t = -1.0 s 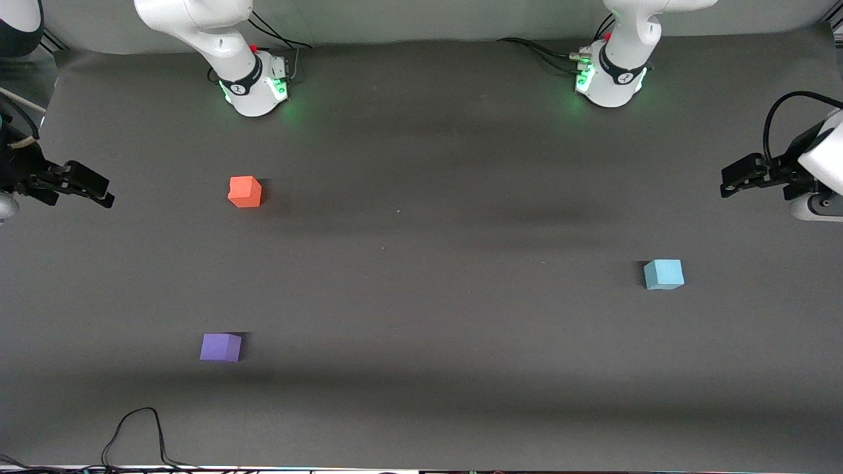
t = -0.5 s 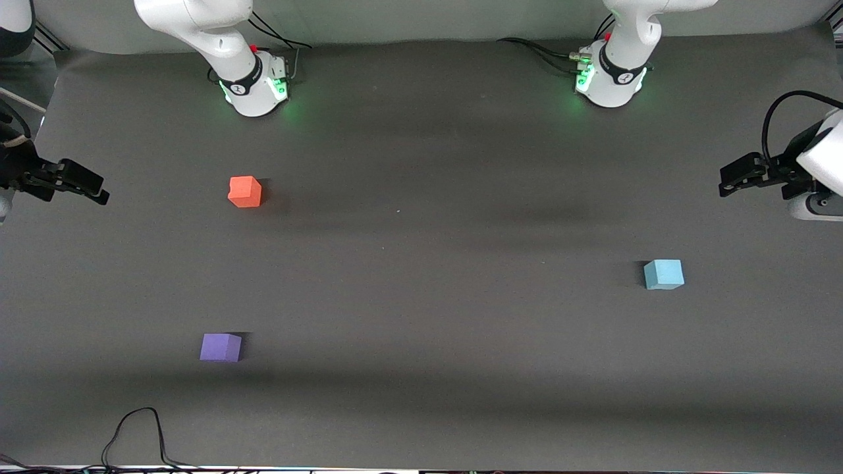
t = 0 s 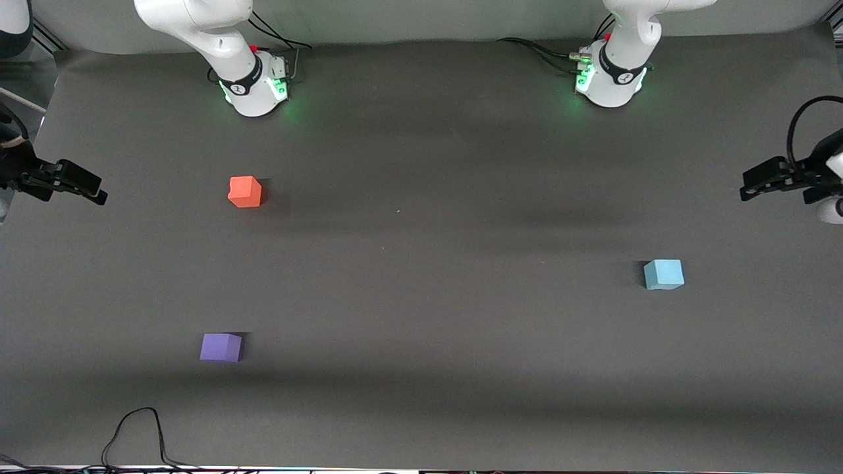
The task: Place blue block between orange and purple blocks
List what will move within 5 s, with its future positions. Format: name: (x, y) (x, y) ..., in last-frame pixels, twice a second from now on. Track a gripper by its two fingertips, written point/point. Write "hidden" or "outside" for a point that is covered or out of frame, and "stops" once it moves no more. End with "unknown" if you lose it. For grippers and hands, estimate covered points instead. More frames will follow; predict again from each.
robot's left gripper: (744, 196)/(803, 198) (747, 212)/(803, 215) (688, 257)/(732, 259) (653, 272)/(690, 275) (649, 278)/(681, 280) (655, 282)/(679, 283) (671, 271)/(699, 271) (506, 248)/(533, 245) (402, 220)/(423, 219) (390, 230)/(410, 229) (385, 242)/(420, 239)
robot's right gripper: (53, 196)/(103, 200) (54, 197)/(104, 201) (76, 199)/(123, 200) (90, 204)/(135, 205) (91, 206)/(137, 208) (90, 209)/(137, 210) (84, 214)/(132, 215) (83, 216)/(131, 218) (87, 217)/(134, 219) (91, 217)/(138, 218) (98, 218)/(144, 219)

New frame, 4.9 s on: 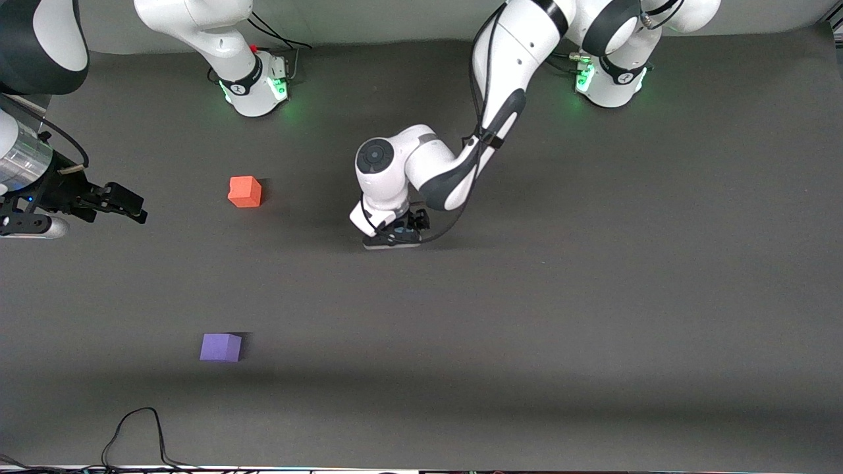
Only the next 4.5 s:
light blue block: hidden (400, 226) (400, 226) (400, 226) (400, 227) (386, 232) (340, 244) (304, 253) (268, 262) (240, 269)
robot's left gripper: (382, 236)/(416, 233) (468, 282)/(509, 275) (637, 271)/(684, 267) (714, 227)/(768, 223) (715, 213)/(770, 211) (721, 205)/(778, 203) (720, 205)/(778, 203) (723, 204)/(782, 203) (721, 204)/(779, 203) (718, 204)/(775, 203)
robot's right gripper: (96, 217)/(142, 218) (165, 226)/(210, 224) (306, 233)/(348, 229) (370, 231)/(406, 231) (381, 225)/(414, 226) (380, 230)/(402, 231) (302, 245)/(326, 246) (213, 257)/(235, 259) (233, 263)/(253, 265) (214, 265)/(247, 267)

